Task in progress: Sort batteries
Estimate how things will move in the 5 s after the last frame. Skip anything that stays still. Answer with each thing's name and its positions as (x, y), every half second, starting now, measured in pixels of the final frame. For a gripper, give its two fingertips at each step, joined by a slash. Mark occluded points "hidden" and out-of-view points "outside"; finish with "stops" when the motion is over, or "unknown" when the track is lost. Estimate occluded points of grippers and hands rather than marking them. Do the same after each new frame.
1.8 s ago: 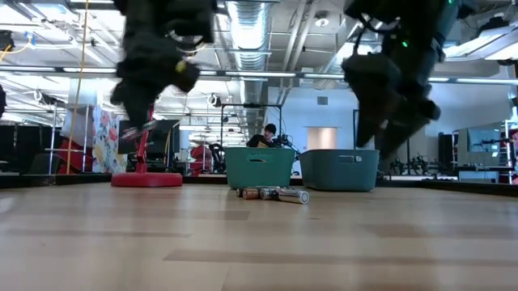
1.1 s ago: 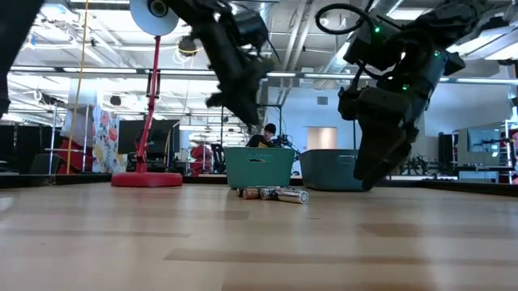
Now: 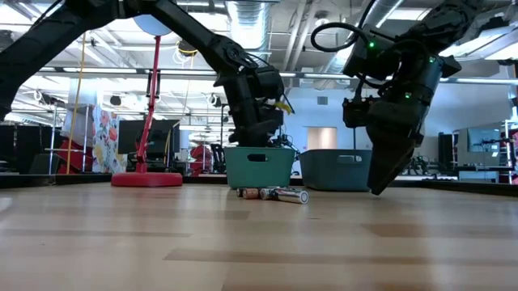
silver Energizer battery: (292, 196) (292, 196) (292, 196) (292, 196) (292, 196) (292, 196) (292, 196) (292, 196) (289, 196) (287, 196) (298, 123)
robot's left gripper: (260, 170)/(261, 171) (258, 180)/(260, 180) (256, 182)/(258, 182) (252, 182)/(257, 182) (261, 156)/(267, 155) (260, 125)/(266, 123) (206, 116)/(211, 111) (156, 115)/(157, 105) (145, 114)/(144, 103) stops
robot's right gripper: (370, 187)/(375, 193) (370, 188)/(375, 193) (372, 188)/(376, 194) (373, 188)/(378, 195) (371, 186)/(377, 195) (356, 178)/(371, 192) (351, 155)/(359, 173) (283, 209)/(306, 209) (262, 218)/(285, 215) (278, 215)/(281, 214) (296, 132)/(299, 133)

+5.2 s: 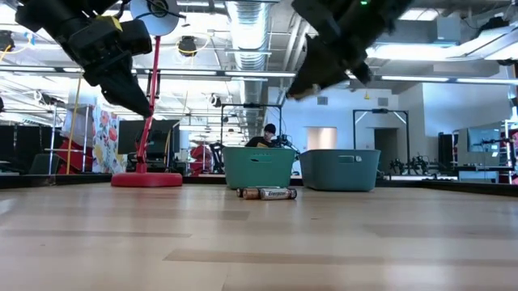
silver Energizer battery: (303, 93) (274, 126) (257, 145) hidden hidden hidden hidden hidden hidden hidden hidden
robot's left gripper: (151, 113)/(149, 107) (164, 130)/(164, 127) (170, 141)/(172, 139) (170, 141)/(173, 139) (170, 141)/(173, 139) (169, 141)/(174, 139) (169, 141)/(173, 139) (170, 141)/(172, 140) (166, 143)/(168, 143) stops
robot's right gripper: (293, 95)/(296, 97) (261, 96)/(263, 97) (254, 161)/(256, 161) (251, 172)/(254, 172) (252, 172)/(255, 172) (251, 171)/(257, 171) (271, 118)/(276, 120) (273, 110)/(274, 114) (288, 178)/(287, 177) (279, 182)/(279, 182) (278, 196)/(277, 196)

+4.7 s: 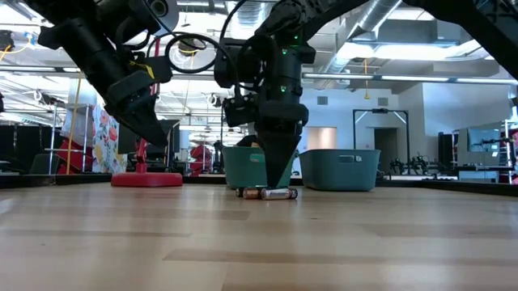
silver Energizer battery: (279, 194) (284, 195) (289, 195) stops
silver and black battery: (248, 192) (241, 191) (234, 189) (228, 188) (224, 187) (219, 186) (216, 186) (215, 186) (215, 186) (195, 186) (201, 138)
silver and black battery: hidden hidden (286, 189) (291, 189) (298, 188) (305, 188) stops
robot's left gripper: (164, 145)/(166, 144) (164, 145)/(167, 144) (164, 145)/(167, 144) (164, 144)/(166, 144) (166, 144)/(167, 144) (172, 143)/(174, 142) (196, 159)/(199, 161) (210, 189)/(216, 190) (209, 209)/(211, 210) (204, 194)/(205, 194) (205, 129)/(207, 128)
robot's right gripper: (277, 185)/(276, 185) (278, 197)/(277, 196) (271, 165)/(275, 166) (281, 174)/(288, 175) (290, 141)/(296, 142) (340, 106)/(347, 110) (377, 103)/(384, 109) (382, 117)/(387, 121) (379, 123)/(384, 126) (376, 123)/(381, 126) (365, 123)/(370, 126)

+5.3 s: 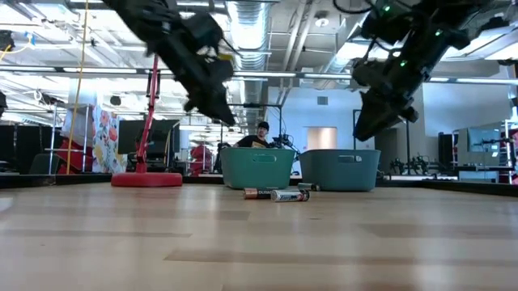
robot's left gripper: (231, 125)/(233, 124) (250, 163)/(251, 163) (255, 169)/(258, 169) (259, 159)/(263, 158) (257, 114)/(263, 110) (231, 100)/(237, 93) (218, 146)/(215, 143) (252, 171)/(250, 171) (252, 189)/(250, 190) (251, 190)/(249, 191) (260, 203)/(259, 204)
robot's right gripper: (355, 135)/(360, 138) (350, 142)/(358, 145) (350, 142)/(358, 146) (350, 142)/(358, 146) (351, 142)/(358, 146) (354, 142)/(360, 145) (355, 141)/(360, 144) (357, 139)/(362, 143) (367, 138)/(365, 140) stops

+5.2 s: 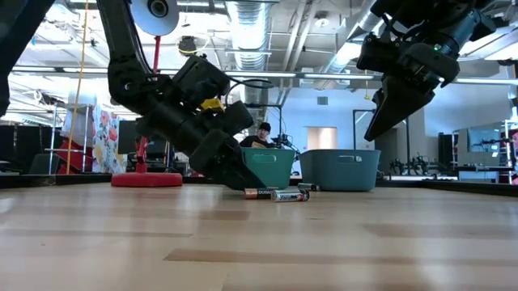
copper and black Duracell battery: (262, 191) (274, 160) (297, 122) hidden hidden hidden hidden hidden hidden hidden hidden
robot's left gripper: (261, 204)/(261, 205) (275, 168)/(275, 168) (301, 118)/(301, 117) (325, 131)/(325, 130) (327, 156)/(327, 155) (327, 152)/(331, 152) (316, 110)/(321, 106) (296, 125)/(300, 119) (210, 111)/(214, 103) (152, 94)/(154, 83) (143, 95)/(144, 83)
robot's right gripper: (371, 136)/(368, 139) (370, 136)/(368, 139) (368, 134)/(365, 137) (367, 137)/(366, 140) (365, 141)/(366, 144) (362, 142)/(363, 145) (366, 136)/(366, 139) (351, 121)/(352, 127) (317, 135)/(318, 139) (256, 162)/(259, 164) (263, 207)/(263, 206)

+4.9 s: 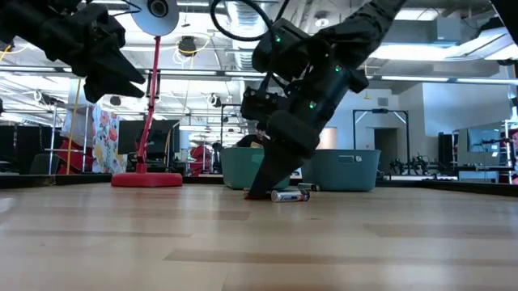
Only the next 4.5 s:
copper and black Duracell battery: (263, 194) (270, 189) (290, 171) (316, 144) hidden hidden hidden hidden hidden hidden
robot's left gripper: (143, 93)/(144, 81) (142, 97)/(143, 85) (142, 96)/(142, 88) (143, 98)/(142, 90) (145, 113)/(146, 107) (149, 110)/(150, 103) (149, 111)/(150, 104) (150, 110)/(149, 105) (149, 110)/(147, 106) (181, 117)/(182, 114)
robot's right gripper: (257, 202)/(258, 201) (272, 210)/(272, 209) (277, 154)/(278, 154) (296, 103)/(297, 103) (328, 165)/(329, 165) (329, 180)/(332, 180) (327, 179)/(334, 179) (322, 139)/(332, 142) (358, 116)/(366, 120) (430, 141)/(436, 147)

